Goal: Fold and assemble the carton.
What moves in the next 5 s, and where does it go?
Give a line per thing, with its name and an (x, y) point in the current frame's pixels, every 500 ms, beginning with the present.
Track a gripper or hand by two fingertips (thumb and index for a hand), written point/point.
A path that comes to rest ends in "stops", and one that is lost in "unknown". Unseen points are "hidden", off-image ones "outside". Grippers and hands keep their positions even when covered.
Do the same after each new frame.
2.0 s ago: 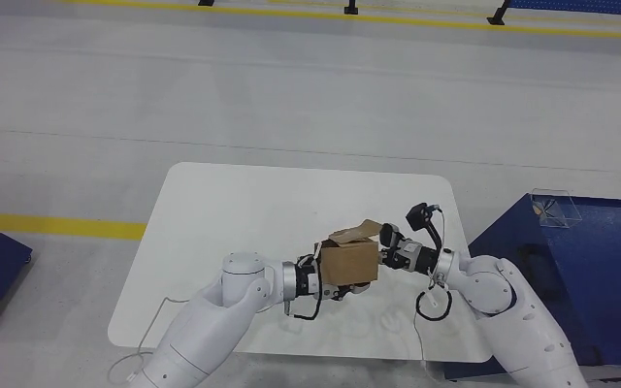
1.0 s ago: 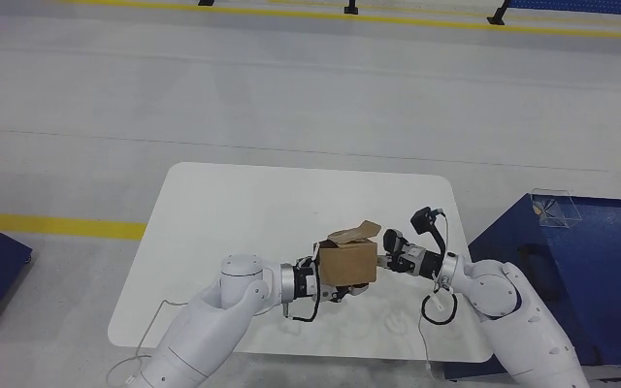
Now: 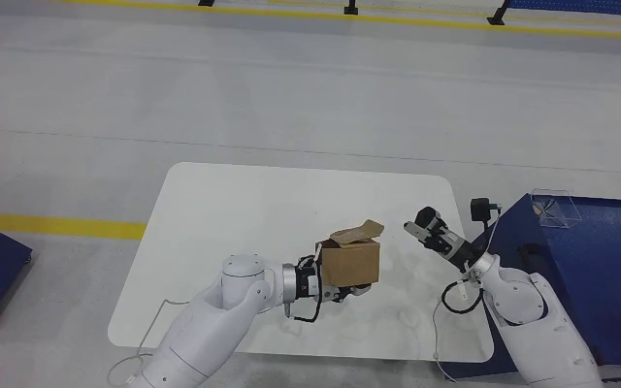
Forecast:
brown cardboard carton: (350, 259) (349, 258) (316, 280) hidden hidden (310, 290) stops
robot's left gripper: (371, 277)/(371, 276) (371, 276)/(371, 275) (341, 294)/(341, 293) (341, 303)/(310, 281) (319, 321)/(293, 263) (318, 317)/(293, 258) (240, 303)/(270, 258) (250, 311)/(291, 278) (266, 317)/(309, 287) (274, 320)/(316, 289) (282, 316)/(320, 279)
robot's right gripper: (405, 226)/(418, 213) (405, 226)/(418, 213) (405, 226)/(418, 213) (405, 226)/(418, 213) (405, 226)/(418, 213) (393, 229)/(410, 216) (322, 274)/(362, 246) (309, 281)/(349, 257) (321, 279)/(363, 258) (321, 275)/(363, 253) (313, 261)/(354, 240)

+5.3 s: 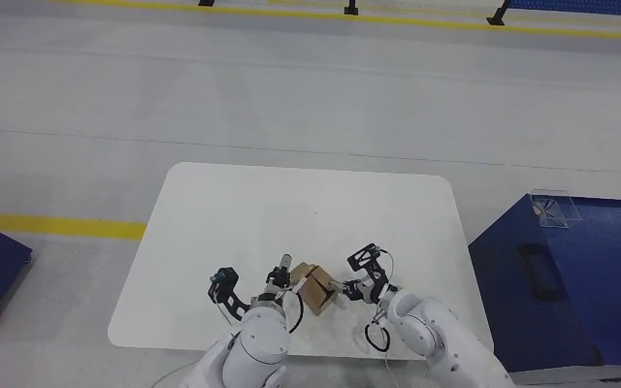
brown cardboard carton: (314, 288) (314, 285) (310, 278) (309, 278) (307, 278) (303, 278) (301, 275) (310, 268) (321, 262) (323, 262) (328, 263)
robot's left gripper: (264, 299)/(289, 252) (268, 297)/(288, 248) (269, 297)/(287, 248) (284, 293)/(272, 244) (291, 294)/(257, 259) (284, 286)/(255, 254) (272, 271)/(245, 244) (282, 262)/(255, 241) (279, 255)/(256, 229) (307, 274)/(293, 240) (333, 278)/(324, 245)
robot's right gripper: (328, 284)/(367, 259) (334, 289)/(375, 267) (328, 266)/(368, 249) (328, 252)/(371, 238) (317, 257)/(360, 239) (306, 265)/(349, 242) (302, 268)/(344, 244) (307, 262)/(349, 240) (342, 249)/(387, 237) (357, 244)/(402, 238) (358, 245)/(403, 239)

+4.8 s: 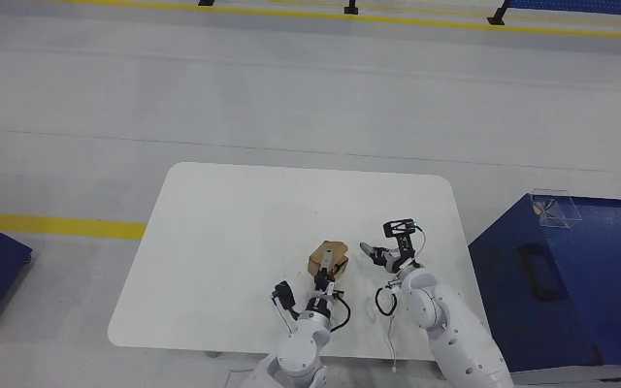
brown cardboard carton: (328, 263) (328, 263) (331, 265) (344, 274) (345, 274) (339, 277) (335, 279) stops
robot's left gripper: (334, 286)/(327, 250) (272, 240)/(243, 222) (304, 243)/(307, 209) (323, 281)/(327, 242) (317, 284)/(316, 244) (309, 293)/(336, 262) (312, 296)/(335, 270) (312, 291)/(329, 268) stops
robot's right gripper: (358, 245)/(403, 238) (354, 259)/(398, 248) (350, 260)/(393, 249) (360, 254)/(404, 246) (357, 255)/(401, 246) (343, 258)/(385, 245) (344, 250)/(386, 238) (341, 256)/(384, 241) (336, 261)/(378, 243) stops

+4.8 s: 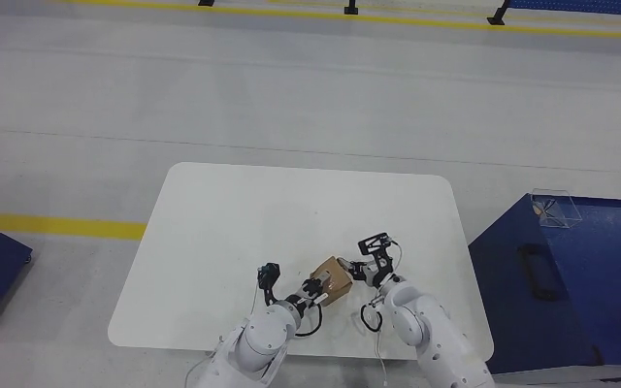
brown cardboard carton: (331, 281) (330, 282) (329, 281) (330, 280) (327, 279) (324, 282) (330, 283) (323, 289) (316, 294) stops
robot's left gripper: (313, 290)/(328, 269) (313, 293)/(328, 275) (306, 292)/(326, 268) (290, 274)/(332, 270) (293, 268)/(340, 295) (297, 268)/(339, 301) (313, 273)/(335, 289) (314, 293)/(331, 283) (289, 279)/(309, 261) (318, 281)/(336, 289) (320, 279)/(320, 279)
robot's right gripper: (336, 260)/(378, 244) (333, 261)/(375, 245) (334, 266)/(376, 250) (343, 257)/(385, 244) (326, 256)/(367, 240) (324, 252)/(364, 237) (350, 241)/(390, 235) (358, 240)/(397, 237) stops

